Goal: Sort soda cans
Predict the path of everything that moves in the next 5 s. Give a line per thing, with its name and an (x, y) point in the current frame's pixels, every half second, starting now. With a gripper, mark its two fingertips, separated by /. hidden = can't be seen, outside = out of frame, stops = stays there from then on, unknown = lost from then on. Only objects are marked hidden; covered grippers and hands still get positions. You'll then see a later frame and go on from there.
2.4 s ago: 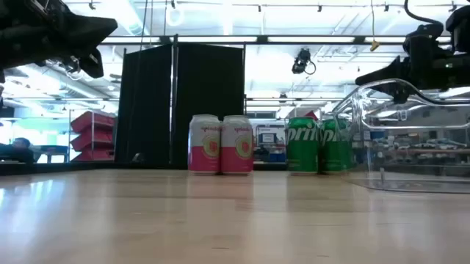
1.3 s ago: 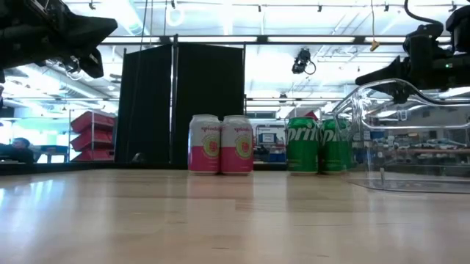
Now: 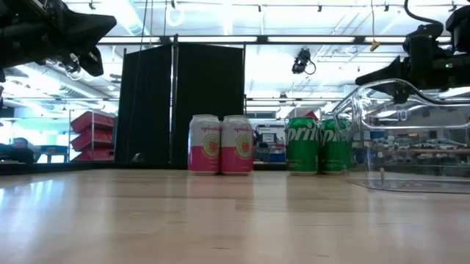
clear plastic bin: hidden hidden hidden hidden hidden hidden hidden hidden (5, 122) (7, 126) (32, 116)
robot's left gripper: (115, 22)/(115, 21) (123, 19)/(122, 19) (90, 31)/(89, 30) (35, 40)/(35, 39) (1, 71)/outside (19, 100)/outside (9, 93)/(2, 90) outside (9, 95)/outside (12, 102)/outside (24, 121)/(21, 120)

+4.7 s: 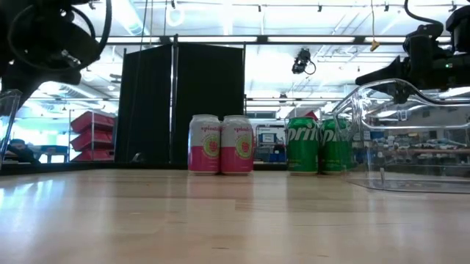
clear plastic bin: (7, 126) (48, 110) (81, 111) (126, 120) (143, 122) (153, 123) stops
robot's left gripper: (6, 119)/outside (83, 122)/(82, 122) (162, 127)/(161, 127) (196, 132)/(196, 132) (213, 119)/(210, 120) (211, 96)/(207, 96) (193, 75)/(193, 74) (178, 88)/(178, 86) (187, 97)/(188, 95) (196, 95)/(198, 91) (199, 113)/(206, 108)
robot's right gripper: (356, 83)/(356, 83) (356, 83)/(356, 83) (356, 82)/(356, 83) (356, 83)/(356, 83) (356, 83)/(356, 83) (356, 83)/(356, 83) (356, 83)/(356, 83) (357, 75)/(357, 75) stops

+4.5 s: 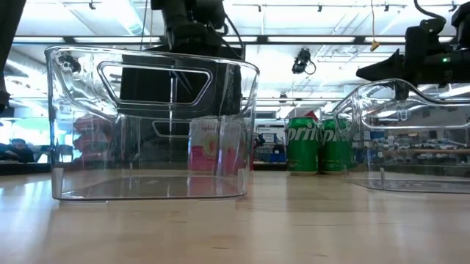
robot's left gripper: (196, 95)/(198, 91) (199, 113)/(206, 108) (192, 118)/(197, 114) (194, 118)/(199, 115) (193, 120)/(196, 116) (193, 104)/(197, 101) (187, 98)/(187, 97) (195, 107)/(199, 101) (196, 112)/(202, 108) (193, 116)/(202, 114) (194, 122)/(208, 116)

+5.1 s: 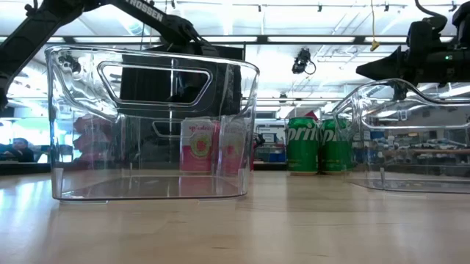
clear plastic bin: (153, 123) (153, 123) (153, 123) (153, 123) (153, 123) (153, 123) (153, 123) (153, 123) (153, 123) (148, 123) (142, 124)
green Sprite can: hidden hidden hidden hidden hidden (185, 134) (180, 110) (172, 72) (166, 45) (150, 73) (136, 110)
robot's left gripper: (193, 125)/(207, 120) (196, 129)/(211, 124) (193, 131)/(207, 126) (193, 134)/(205, 130) (191, 133)/(199, 131) (183, 119)/(191, 118) (177, 96)/(186, 94) (164, 56)/(171, 50) (165, 25)/(167, 9) (151, 53)/(143, 38) (152, 92)/(140, 81)

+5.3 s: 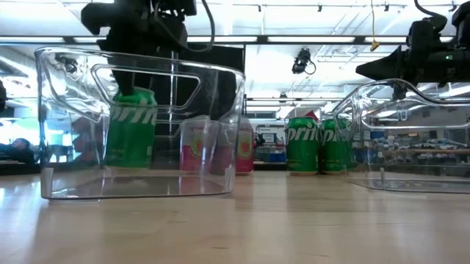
robot's left gripper: (143, 107)/(130, 98) (135, 111)/(118, 101) (137, 93)/(121, 80) (141, 91)/(135, 87) (167, 75)/(167, 75) (177, 46)/(177, 46) (164, 38)/(163, 37) (161, 40)/(161, 40) (160, 46)/(160, 46) stops
robot's right gripper: (356, 71)/(356, 71) (356, 71)/(356, 71) (356, 71)/(356, 71) (357, 67)/(357, 67) (360, 47)/(360, 47) (335, 46)/(335, 47) (290, 88)/(295, 93) (291, 115)/(304, 115) (287, 123)/(301, 124) (285, 104)/(298, 110) (288, 120)/(302, 121)

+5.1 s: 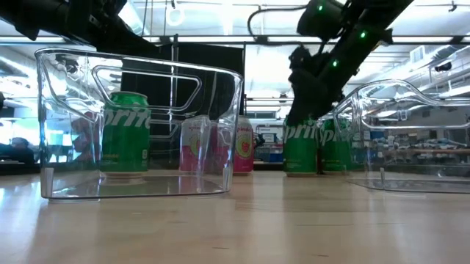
clear plastic bin: (137, 125) (137, 125) (137, 125) (137, 125) (126, 128) (118, 128) (118, 128) (108, 128) (94, 127) (85, 127) (85, 127)
green Sprite can: (126, 135) (126, 135) (126, 135) (126, 135) (123, 136) hidden hidden (115, 136) stops
green Sprite can: (300, 144) (290, 136) (211, 70) (135, 92) (119, 132) (110, 133) (110, 133) (103, 132) (95, 132) stops
robot's left gripper: (159, 51)/(159, 50) (161, 54)/(161, 54) (160, 54)/(160, 54) (154, 60)/(154, 60) (154, 62)/(154, 62) (153, 64)/(153, 64) (153, 64)/(153, 64) stops
robot's right gripper: (287, 127)/(301, 127) (275, 117)/(288, 120) (197, 42)/(212, 55) (118, 66)/(143, 78) (101, 106)/(131, 113) (84, 114)/(126, 124) (109, 60)/(140, 77) (136, 108)/(138, 109) (118, 101)/(119, 102) (187, 66)/(195, 69) (216, 102)/(232, 103)

